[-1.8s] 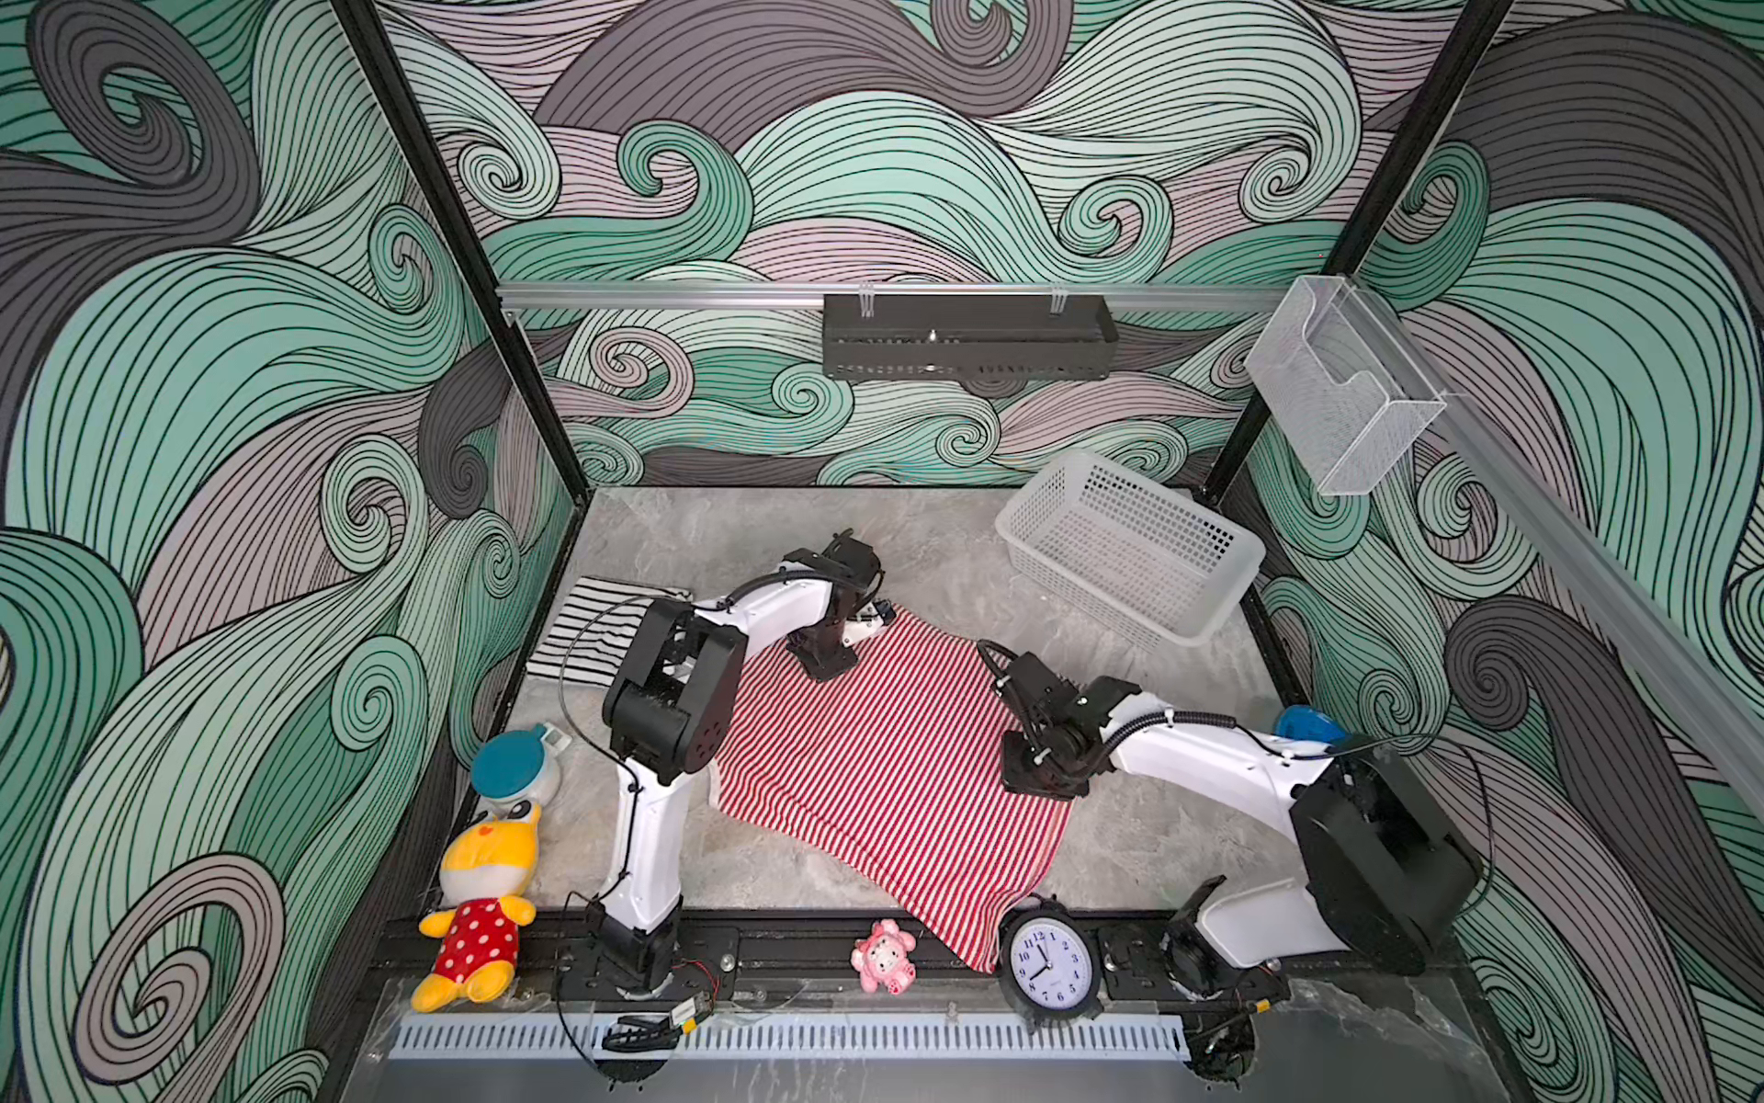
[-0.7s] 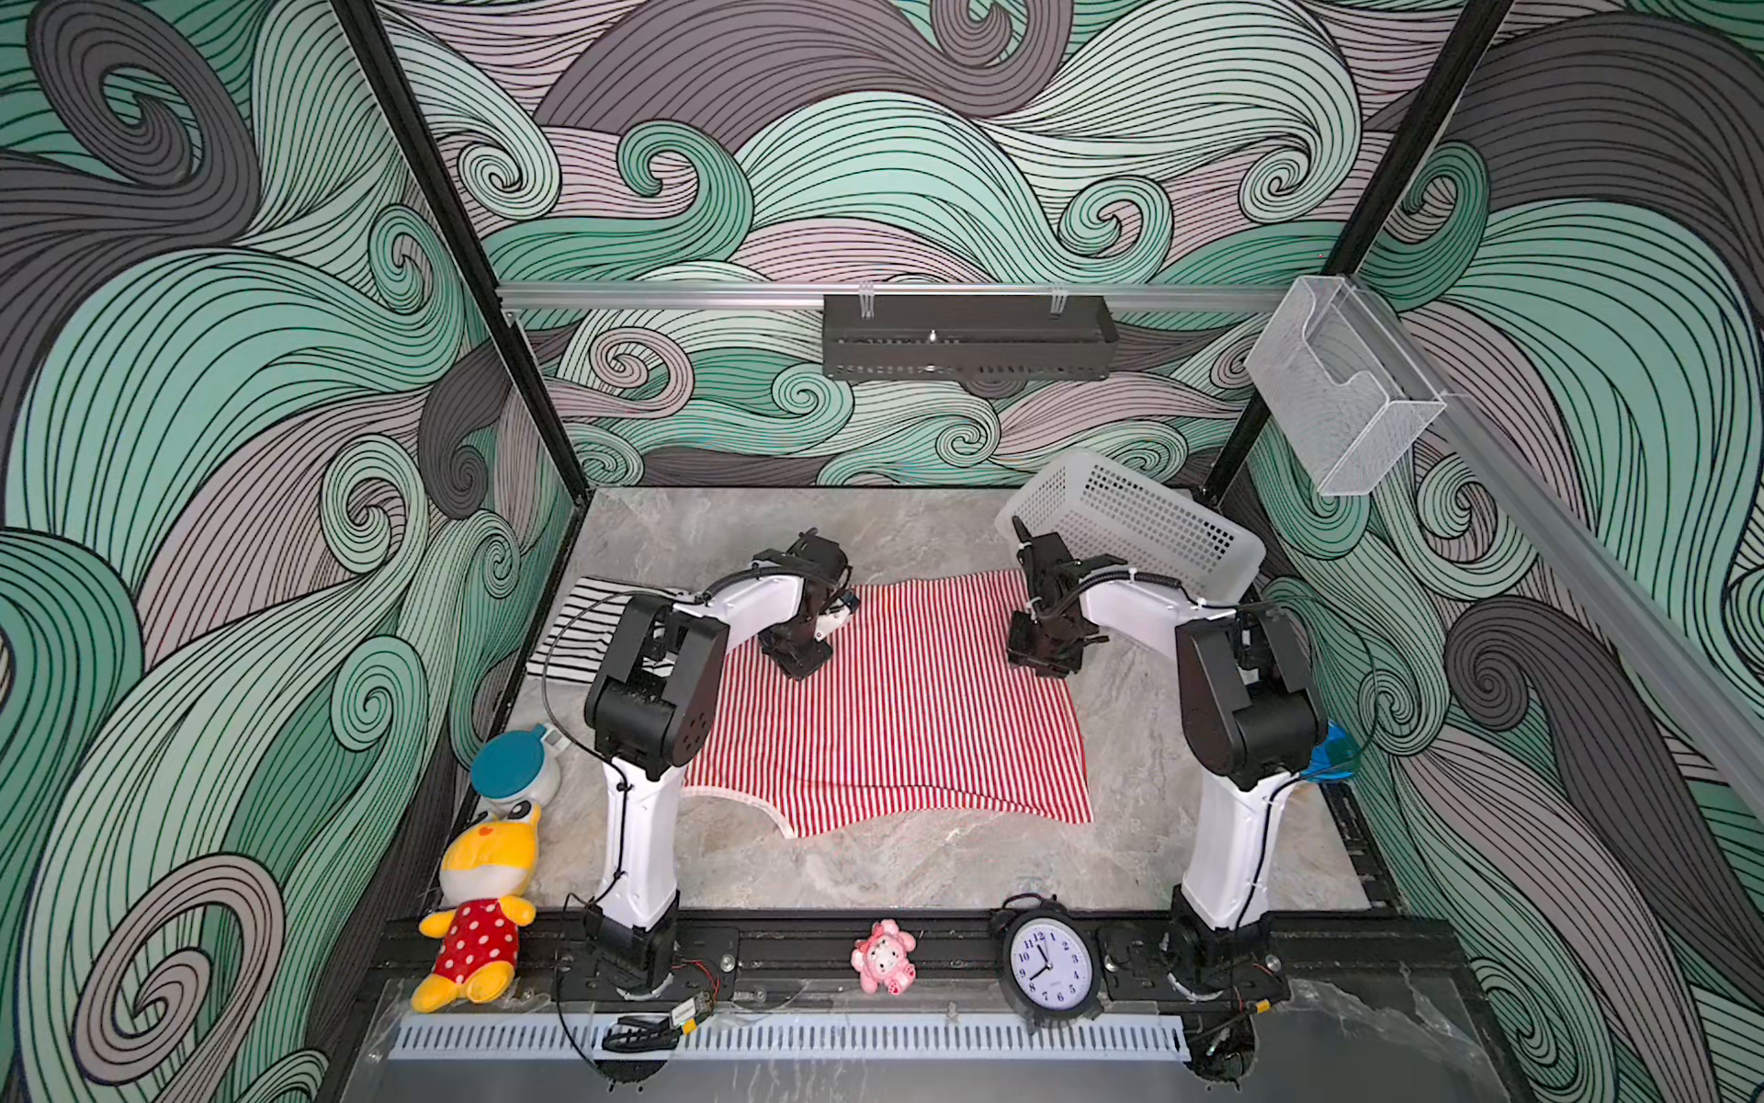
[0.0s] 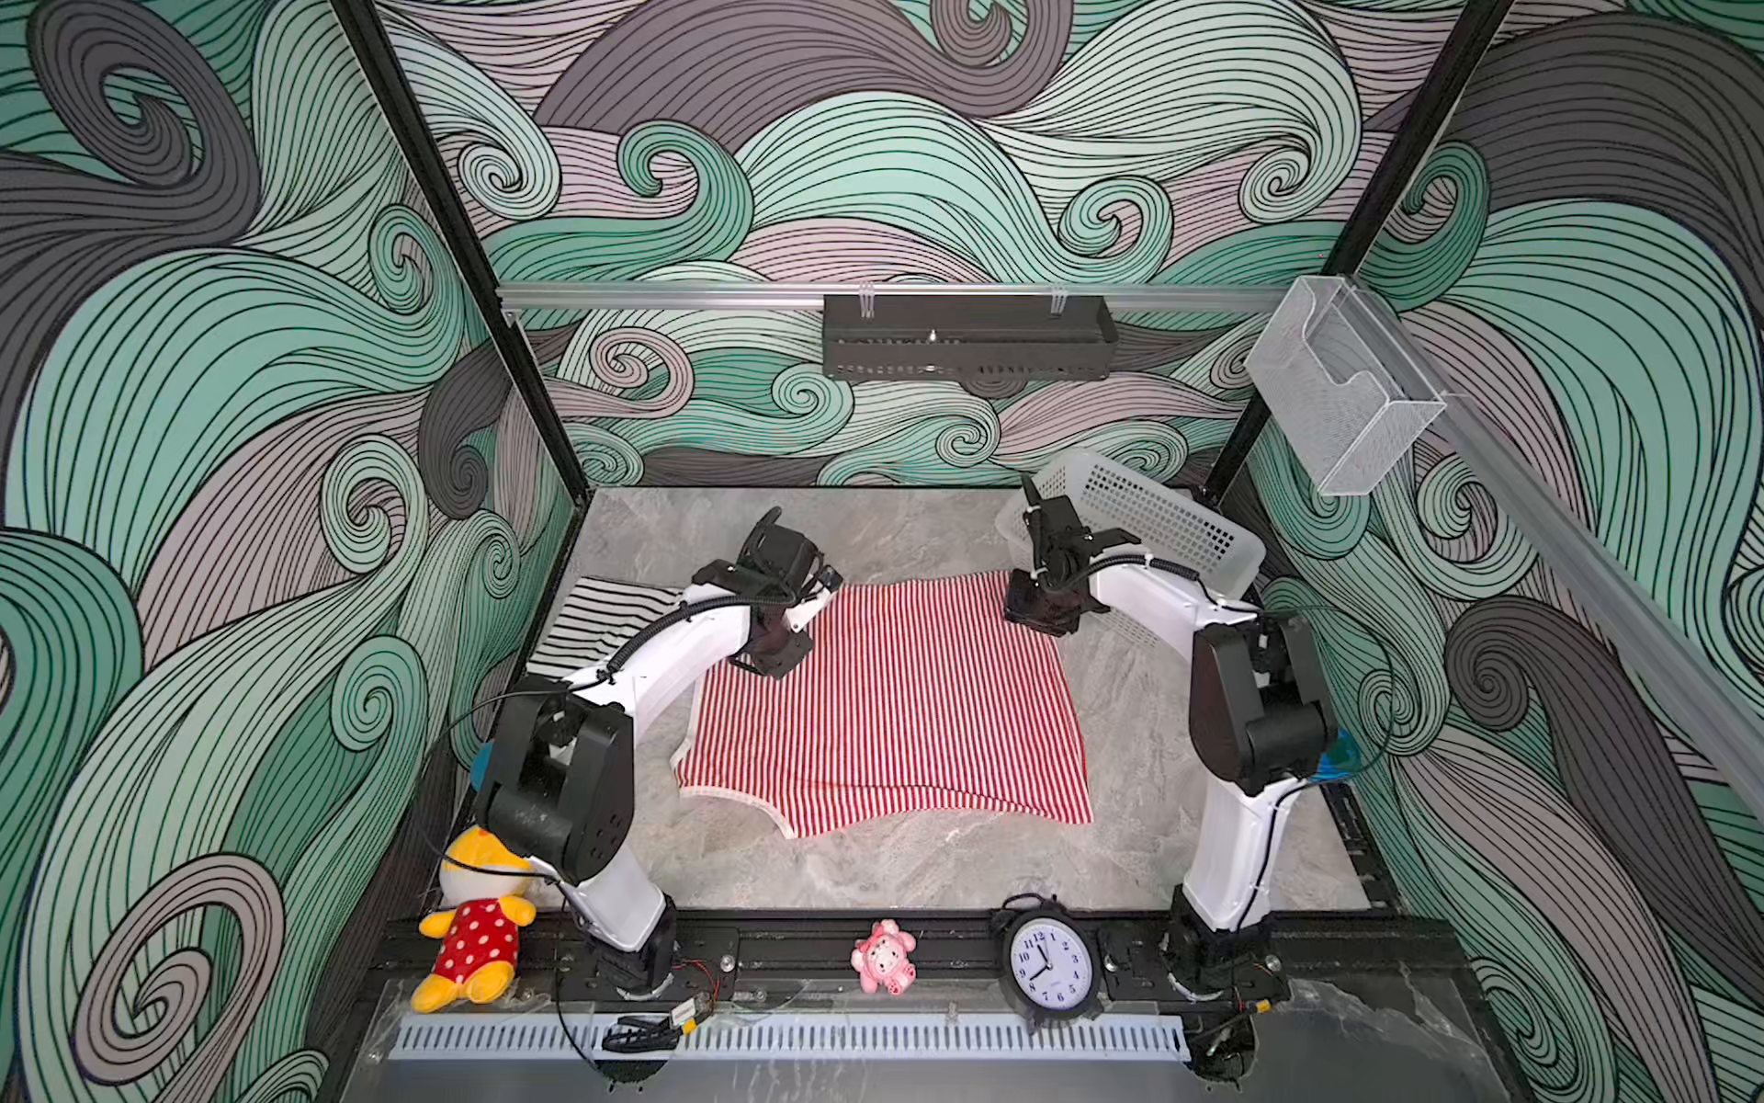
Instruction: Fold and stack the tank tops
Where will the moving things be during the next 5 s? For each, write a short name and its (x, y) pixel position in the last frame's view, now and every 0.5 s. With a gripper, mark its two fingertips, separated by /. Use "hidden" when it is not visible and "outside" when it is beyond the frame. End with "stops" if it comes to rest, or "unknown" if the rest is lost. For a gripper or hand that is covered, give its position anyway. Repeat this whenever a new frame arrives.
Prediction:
robot's left gripper: (771, 641)/(783, 654) (748, 726)/(759, 742) (763, 767)/(771, 787) (781, 812)/(787, 834) (789, 831)/(794, 852) (792, 841)/(792, 842) (792, 841)/(792, 842) (792, 841)/(792, 842) (793, 839)/(793, 840) (796, 825)/(796, 826) (799, 734)/(799, 735)
robot's right gripper: (1007, 616)/(1032, 624) (1050, 580)/(1074, 588) (1020, 615)/(1051, 622) (1043, 751)/(1077, 759) (1059, 797)/(1092, 809) (1071, 815)/(1105, 828) (1084, 808)/(1113, 821) (1081, 811)/(1093, 817) (1086, 812)/(1087, 812) (1098, 785)/(1099, 785) (1090, 710)/(1091, 711)

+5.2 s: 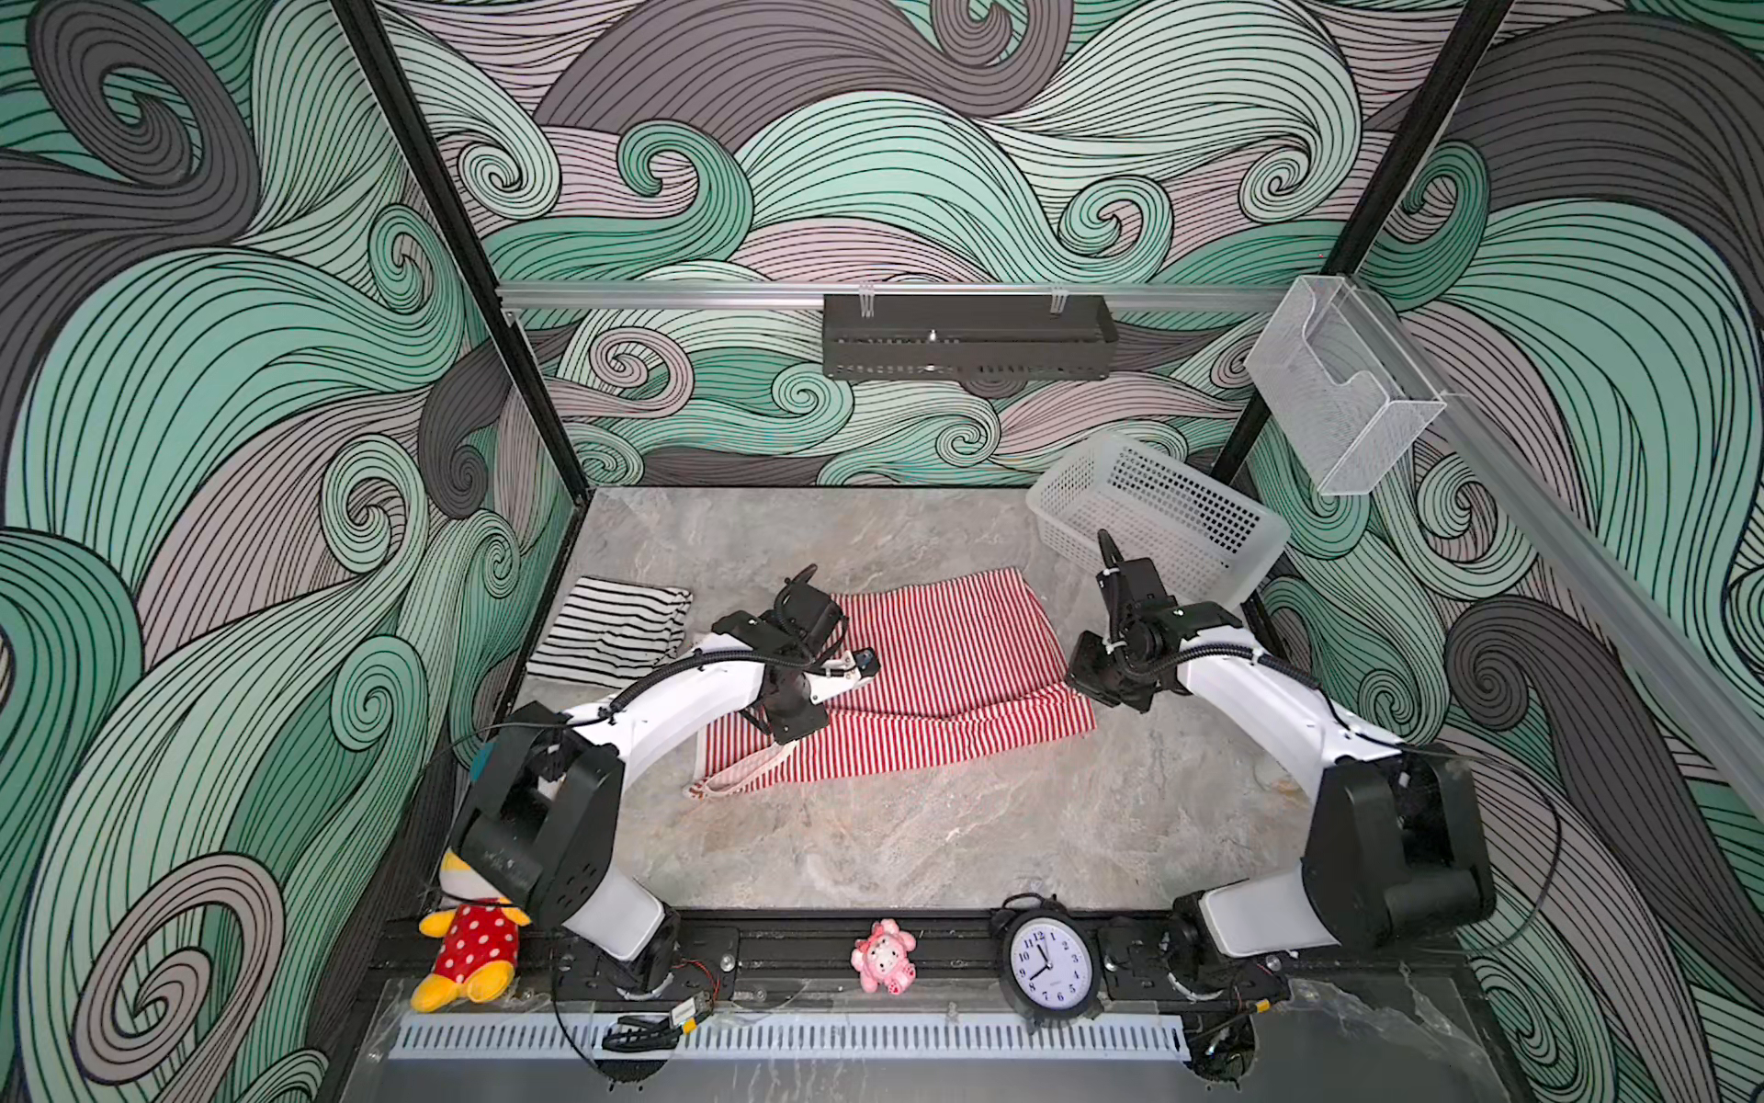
red and white striped tank top: (896, 681) (896, 675) (896, 673) (896, 673) (899, 684) (911, 719) (915, 728) stops
robot's left gripper: (802, 715)/(802, 715) (792, 684)/(793, 687) (768, 669)/(777, 684) (719, 739)/(727, 753) (712, 754)/(718, 766) (703, 794)/(706, 807) (714, 760)/(722, 783) (788, 622)/(804, 639) (814, 621)/(829, 634) (825, 626)/(835, 635) (828, 634)/(831, 635)
robot's right gripper: (1080, 687)/(1081, 688) (1061, 662)/(1065, 664) (1029, 640)/(1047, 646) (1024, 697)/(1043, 702) (1047, 719)/(1067, 724) (1056, 797)/(1078, 802) (1046, 739)/(1091, 751) (1053, 644)/(1086, 658) (1060, 641)/(1087, 650) (1067, 644)/(1082, 648) (1082, 641)/(1082, 641)

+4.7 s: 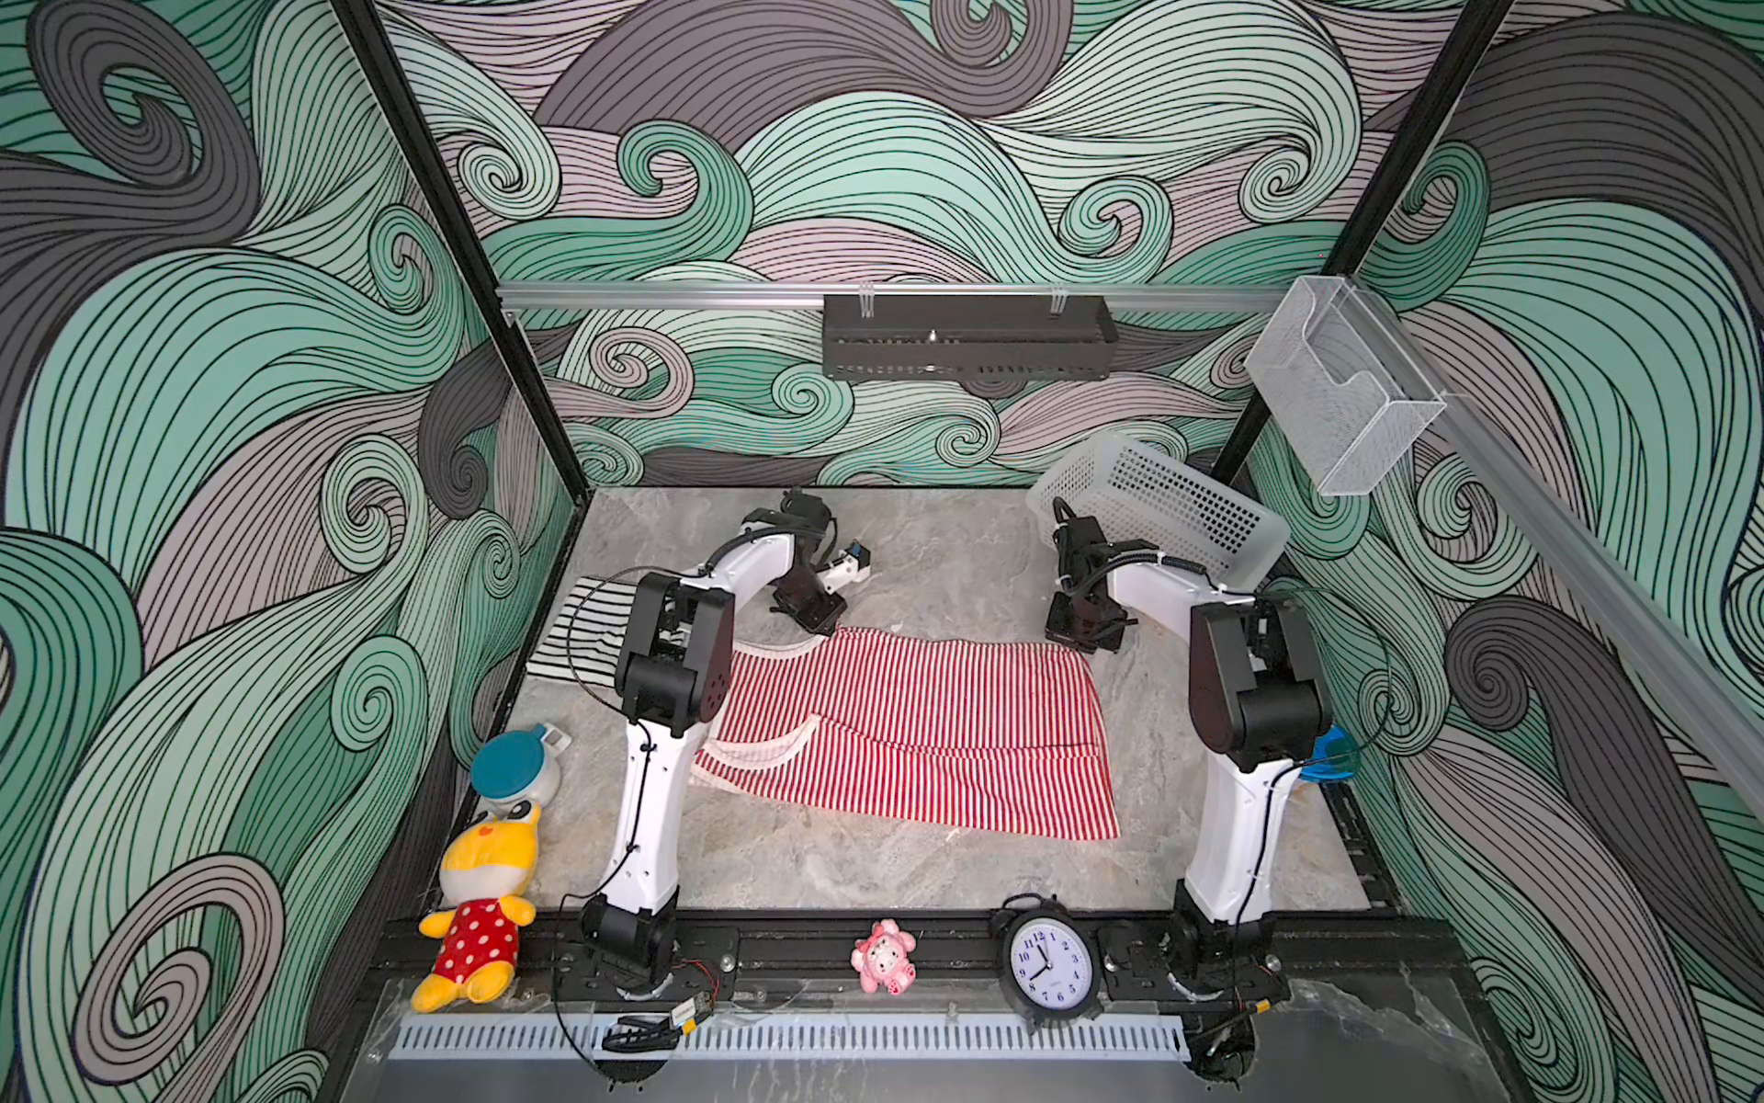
red and white striped tank top: (915, 731) (915, 734) (916, 742) (920, 752) (923, 756) stops
robot's left gripper: (828, 630)/(832, 633) (825, 628)/(827, 630) (811, 656)/(814, 658) (808, 721)/(811, 725) (796, 713)/(804, 723) (817, 686)/(833, 705) (836, 692)/(851, 716) (840, 702)/(841, 703) (841, 697)/(841, 697) (834, 704)/(834, 705) (847, 730)/(848, 735)
robot's right gripper: (1075, 646)/(1076, 646) (1085, 645)/(1086, 645) (1095, 678)/(1096, 678) (1104, 735)/(1105, 735) (1102, 733)/(1120, 742) (1087, 733)/(1106, 743) (1078, 737)/(1097, 746) (1084, 747)/(1103, 756) (1092, 747)/(1103, 753) (1110, 735)/(1111, 735) (1105, 741)/(1123, 750)

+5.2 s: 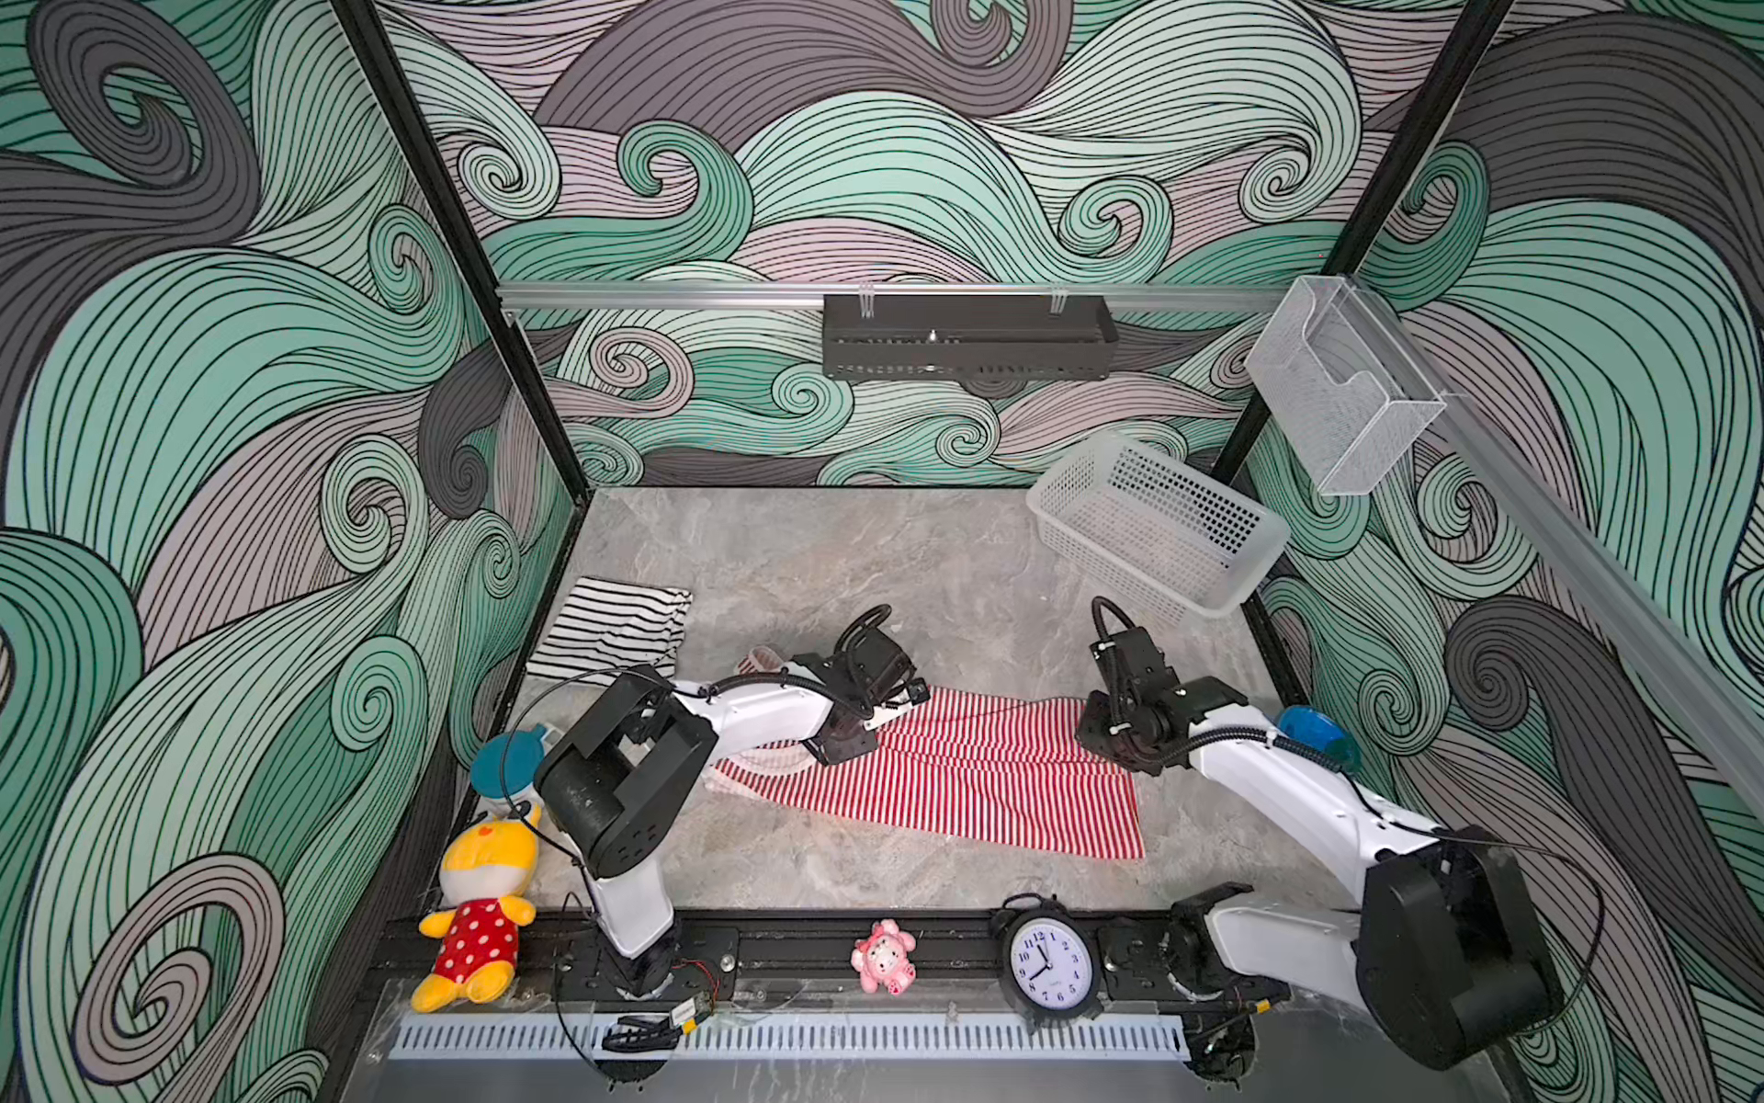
red and white striped tank top: (934, 764) (932, 764) (926, 764) (920, 762) (915, 759) (909, 756) (904, 753) (899, 750) (899, 740) stops
robot's left gripper: (840, 714)/(847, 733) (855, 689)/(864, 710) (843, 699)/(852, 719) (789, 637)/(804, 654) (745, 628)/(763, 645) (734, 667)/(752, 685) (714, 689)/(732, 707) (708, 658)/(724, 675) (753, 584)/(766, 600) (742, 596)/(755, 615) (760, 655)/(775, 672)
robot's right gripper: (1090, 736)/(1107, 744) (1063, 736)/(1063, 737) (1101, 763)/(1102, 764) (1067, 728)/(1080, 733) (1012, 740)/(1028, 745) (1007, 738)/(1022, 743) (1007, 738)/(1022, 743) (1038, 751)/(1053, 757) (1021, 775)/(1036, 781) (1029, 768)/(1049, 776) (1022, 733)/(1040, 740)

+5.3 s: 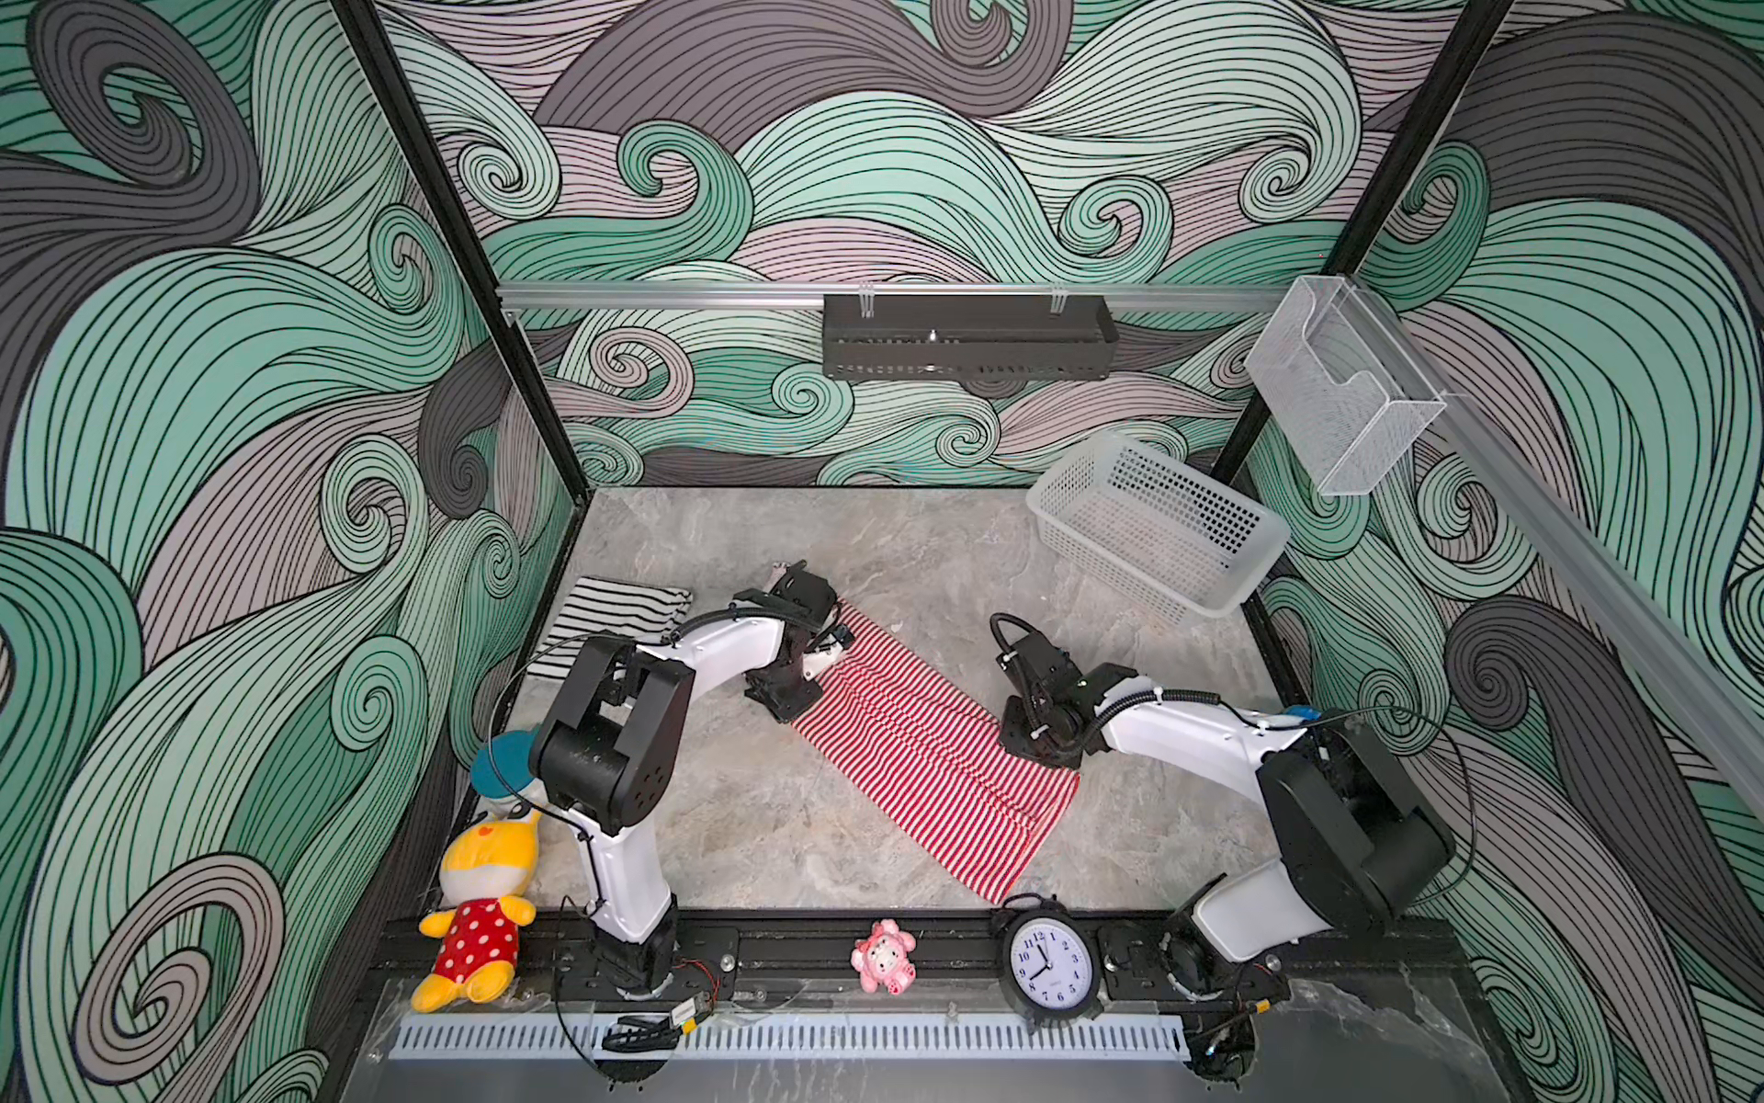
red and white striped tank top: (918, 742) (918, 720) (902, 697) stops
robot's left gripper: (774, 695)/(789, 713) (796, 638)/(808, 656) (826, 578)/(837, 595) (791, 587)/(808, 606) (787, 687)/(805, 710) (786, 757)/(803, 784) (798, 780)/(809, 812) (813, 802)/(820, 836) (831, 830)/(833, 867) (830, 821)/(832, 858) (830, 803)/(834, 839)
robot's right gripper: (1011, 742)/(1028, 748) (1003, 763)/(1020, 768) (955, 792)/(973, 795) (955, 743)/(992, 752) (964, 726)/(999, 737) (953, 730)/(990, 741) (987, 777)/(1026, 789) (993, 815)/(1028, 827) (959, 821)/(993, 832) (952, 765)/(987, 774) (952, 716)/(990, 727)

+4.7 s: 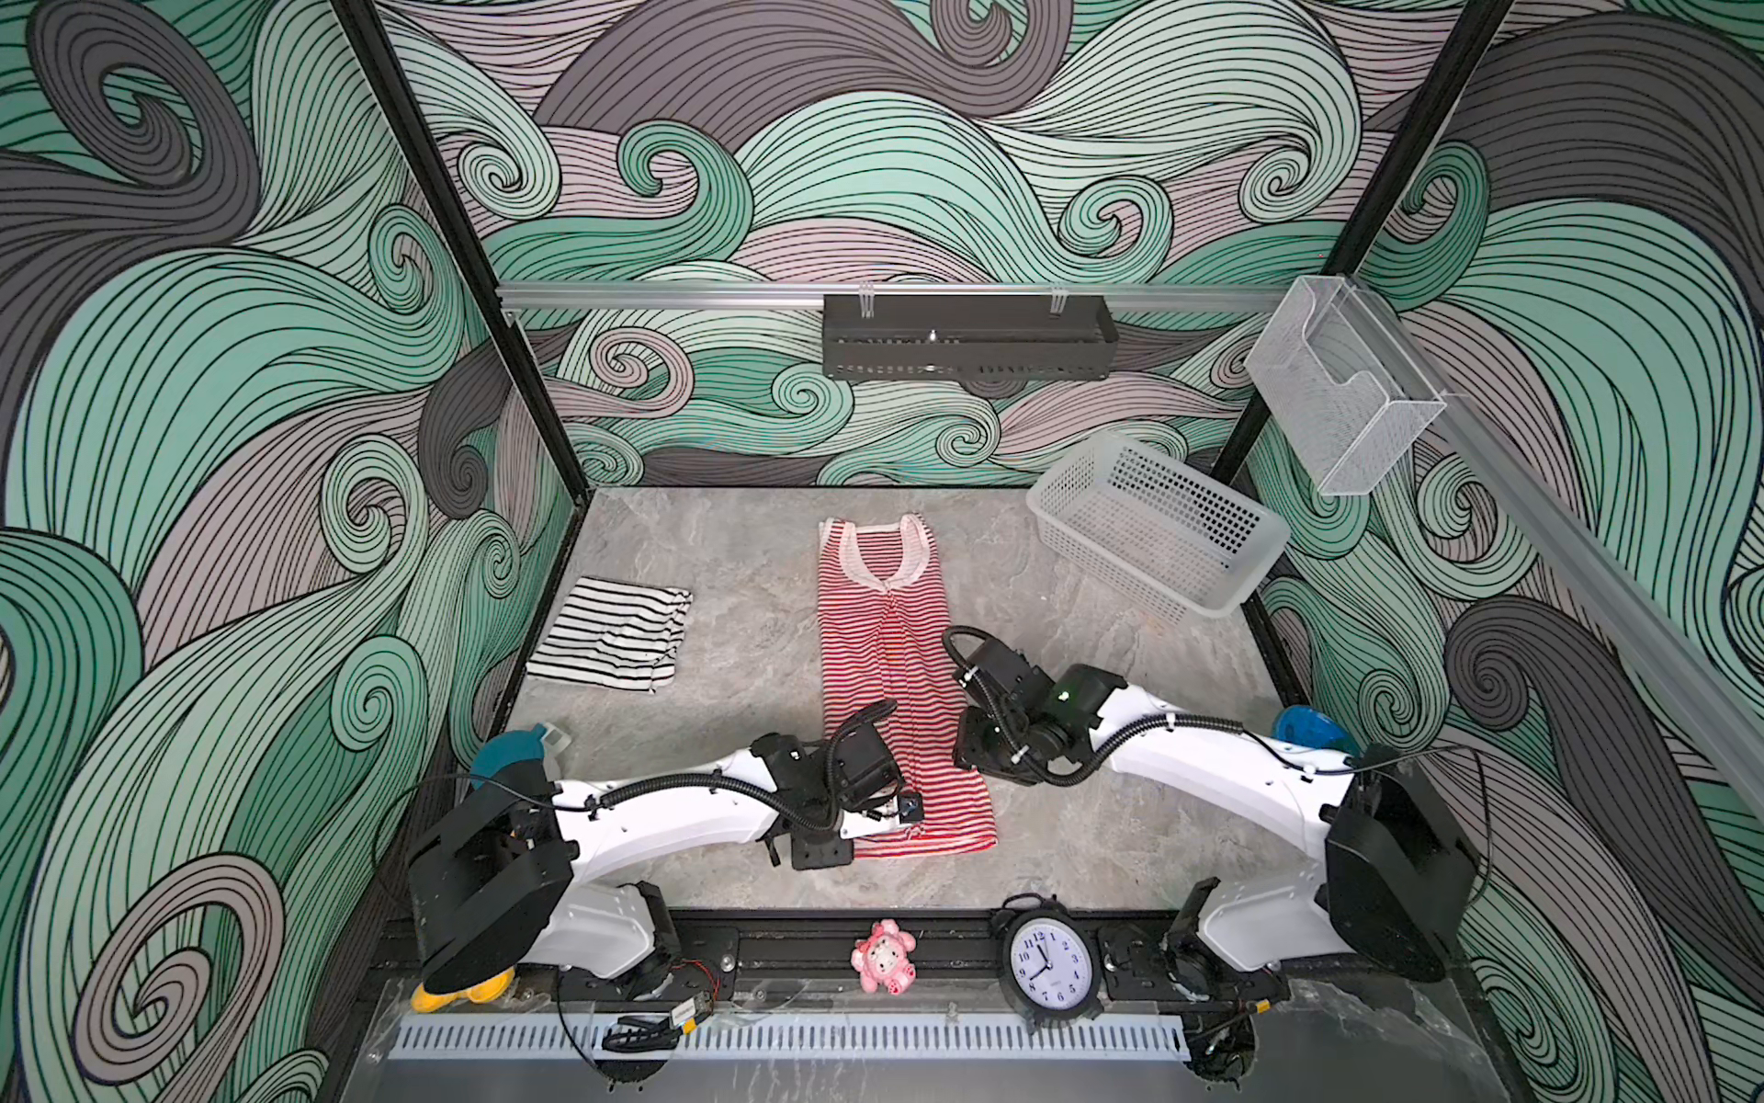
red and white striped tank top: (899, 692) (899, 692) (899, 692) (899, 692) (899, 692) (899, 692) (899, 692) (899, 692) (897, 692) (896, 677) (898, 655)
robot's left gripper: (831, 811)/(833, 847) (830, 802)/(834, 838) (832, 801)/(837, 836) (832, 826)/(834, 862) (838, 853)/(836, 889) (840, 836)/(839, 870) (841, 836)/(840, 869) (844, 844)/(844, 851) (843, 844)/(843, 845) (851, 821)/(850, 821) (851, 679)/(851, 680)
robot's right gripper: (954, 755)/(991, 764) (961, 713)/(1000, 724) (985, 756)/(1021, 768) (985, 831)/(1019, 843) (974, 831)/(1007, 843) (968, 831)/(999, 843) (967, 831)/(993, 841) (969, 833)/(979, 836) (972, 827)/(973, 827) (976, 785)/(977, 785) (965, 687)/(966, 687)

